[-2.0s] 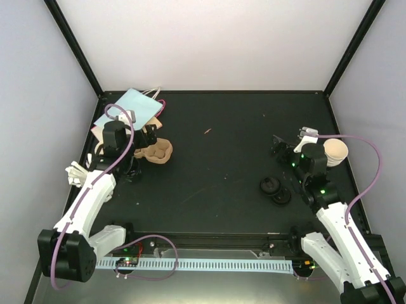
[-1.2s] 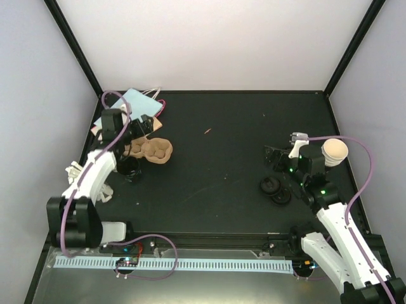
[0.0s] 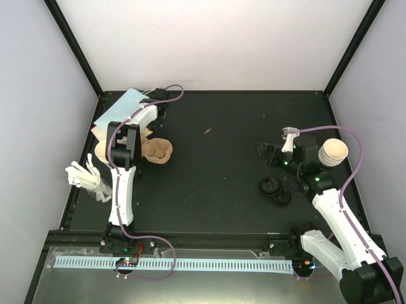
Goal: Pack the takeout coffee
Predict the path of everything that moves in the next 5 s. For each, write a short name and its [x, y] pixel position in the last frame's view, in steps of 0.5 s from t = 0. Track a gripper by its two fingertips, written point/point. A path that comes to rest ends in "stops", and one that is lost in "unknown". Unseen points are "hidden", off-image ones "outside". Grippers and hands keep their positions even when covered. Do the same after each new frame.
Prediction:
light blue paper bag: [128, 110] [122, 109] [129, 100] [167, 82] [221, 124] [233, 134] [234, 135] [235, 137] [230, 145] [222, 154] [222, 155]
left gripper: [160, 110]/[157, 121] [155, 109]/[155, 114] [151, 91]/[152, 95] [169, 83]/[169, 86] [204, 126]/[205, 128] [212, 139]/[212, 142] [212, 144]/[212, 147] [212, 146]/[212, 149] stops
right gripper: [256, 144]/[258, 160] [256, 141]/[259, 156] [257, 141]/[259, 156] [257, 139]/[260, 155] [255, 138]/[257, 151] [256, 129]/[259, 141] [257, 117]/[262, 129] [259, 111]/[263, 122] [258, 109]/[262, 120] [261, 119]/[265, 132] [265, 139]/[266, 153]

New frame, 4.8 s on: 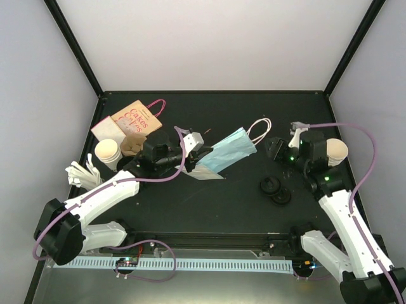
light blue paper bag: [222, 155] [222, 156] [223, 157] [223, 157] [237, 153] [252, 152] [254, 153] [234, 145] [210, 144] [216, 150] [223, 153]
black cup lid: [270, 186] [270, 186] [270, 186] [270, 186] [270, 186] [269, 187] [260, 200] [254, 209] stops
left gripper: [213, 148]/[213, 150] [213, 148]/[213, 151] [213, 149]/[213, 152] [214, 149]/[214, 152] [211, 133]/[218, 147] [211, 130]/[214, 139] [211, 134]/[212, 137] [205, 135]/[204, 140] [190, 136]/[189, 142] [170, 136]/[171, 149] [172, 137]/[173, 149]
right gripper: [266, 139]/[267, 154] [262, 139]/[264, 152] [260, 141]/[262, 151] [260, 144]/[262, 151] [264, 126]/[265, 130] [262, 122]/[263, 127] [254, 123]/[255, 128] [235, 119]/[237, 124] [214, 124]/[215, 129] [209, 127]/[210, 132] [207, 128]/[209, 133]

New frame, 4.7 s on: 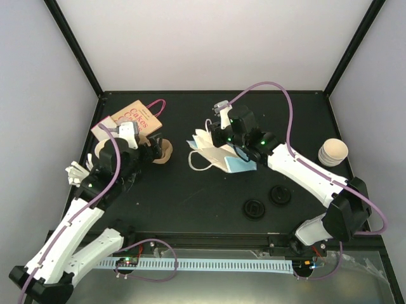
light blue paper bag: [223, 153] [223, 154] [222, 156] [219, 159] [214, 162] [213, 161] [211, 161] [213, 158] [214, 154] [214, 151] [213, 148]
left gripper: [161, 136]/[162, 153] [182, 138]/[182, 147] [200, 139]/[200, 142] [204, 139]/[204, 142] [198, 141]/[198, 144] [195, 142]/[195, 144] [193, 142]/[193, 144] [192, 142]/[192, 144] [188, 141]/[188, 143] [177, 138]/[177, 141] [168, 131]/[169, 133]
right gripper: [209, 127]/[211, 132] [206, 129]/[207, 134] [202, 131]/[204, 136] [199, 134]/[202, 137] [198, 136]/[202, 141] [205, 138]/[211, 149] [212, 139]/[219, 157] [214, 135]/[221, 154] [222, 133]/[227, 151] [236, 137]/[239, 150] [247, 143]/[249, 151]

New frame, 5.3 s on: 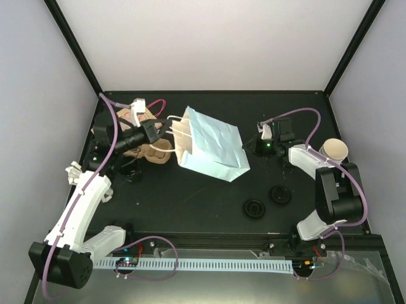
light blue paper bag: [209, 145] [188, 145] [193, 144] [204, 140] [217, 137] stops
left gripper: [171, 120]/[172, 122] [191, 100]/[192, 103] [207, 98]/[207, 101] [220, 96]/[220, 99] [229, 97]/[229, 100] [237, 97]/[236, 101] [208, 113]/[205, 122] [186, 129]/[185, 144] [178, 141]/[176, 156] [177, 144]/[175, 157] [173, 142]/[171, 156]
right gripper: [243, 145]/[245, 150] [242, 151]/[244, 157] [231, 155]/[233, 161] [225, 157]/[227, 163] [226, 158]/[228, 163] [231, 151]/[232, 162] [241, 145]/[241, 162] [241, 150]/[242, 166] [242, 156]/[243, 171] stops

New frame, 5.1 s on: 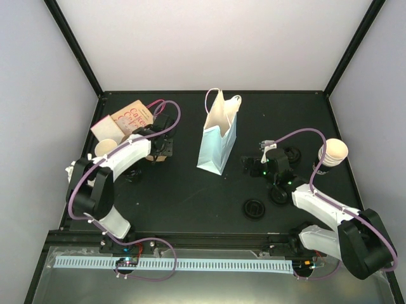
brown pulp cup carrier: [145, 147] [141, 145] [141, 146] [141, 145] [141, 141] [144, 138] [169, 166] [206, 195] stops
left gripper: [172, 141]/[171, 155] [168, 140]/[167, 154] [168, 140]/[167, 154] [167, 141]/[166, 153] [159, 137]/[158, 145] [161, 135]/[160, 145] [184, 165]/[181, 173] [215, 184]/[212, 193] [214, 175]/[208, 191] [192, 165]/[190, 183] [183, 170]/[182, 187]
right gripper: [241, 157]/[243, 172] [241, 157]/[243, 172] [241, 157]/[243, 172] [241, 157]/[243, 172] [241, 157]/[243, 172] [241, 157]/[243, 172] [243, 155]/[245, 171] [246, 155]/[247, 171] [248, 156]/[248, 172] [246, 153]/[244, 171] [225, 178]/[228, 197]

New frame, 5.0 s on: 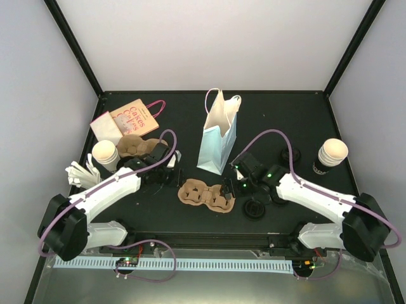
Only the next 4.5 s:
brown pulp cup carrier: [207, 196] [208, 195] [217, 189] [217, 188] [220, 189] [223, 189] [223, 189] [223, 187] [224, 183] [225, 179]
left gripper: [183, 170]/[181, 187] [177, 173]/[176, 189] [180, 174]/[179, 190] [184, 181]/[182, 196] [189, 186]/[187, 201] [190, 184]/[188, 199] [181, 174]/[178, 190] [178, 171]/[176, 187] stops
right gripper: [224, 180]/[227, 199] [228, 183]/[232, 199] [231, 167]/[233, 181] [225, 176]/[229, 191] [221, 182]/[225, 198] [218, 184]/[223, 200] [216, 186]/[222, 200] [215, 186]/[221, 200] [218, 182]/[224, 196] [220, 178]/[226, 193]

